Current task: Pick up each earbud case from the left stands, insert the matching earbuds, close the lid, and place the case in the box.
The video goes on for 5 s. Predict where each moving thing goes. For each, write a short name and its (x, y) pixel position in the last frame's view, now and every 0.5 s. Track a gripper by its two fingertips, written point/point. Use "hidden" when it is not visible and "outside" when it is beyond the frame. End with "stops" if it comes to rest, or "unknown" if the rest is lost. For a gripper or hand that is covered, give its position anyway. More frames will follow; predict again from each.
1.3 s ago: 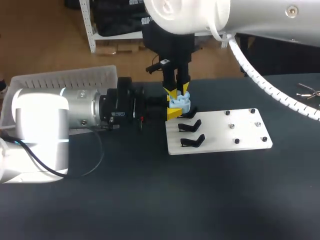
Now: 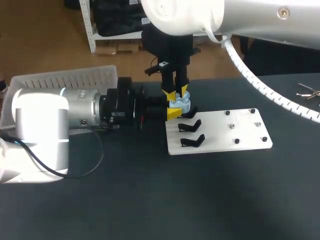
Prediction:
light blue earbud case: (179, 103) (179, 103) (179, 103) (179, 103) (179, 103) (179, 103) (179, 103) (179, 103) (179, 104) (146, 83) (91, 67)
robot's left gripper: (181, 103)/(181, 110) (181, 103)/(181, 110) (181, 103)/(181, 110) (181, 103)/(181, 110) (180, 103)/(181, 110) (181, 103)/(181, 110) (181, 103)/(181, 110) (181, 103)/(181, 110) (181, 103)/(181, 110) (156, 83)/(157, 89) (80, 60)/(83, 66)
robot's right gripper: (175, 99)/(180, 97) (175, 100)/(180, 98) (175, 100)/(180, 97) (174, 101)/(179, 98) (173, 102)/(180, 98) (171, 90)/(185, 84) (180, 79)/(211, 76) (183, 91)/(215, 89) (184, 91)/(217, 89) (206, 74)/(240, 77) (210, 78)/(245, 81)

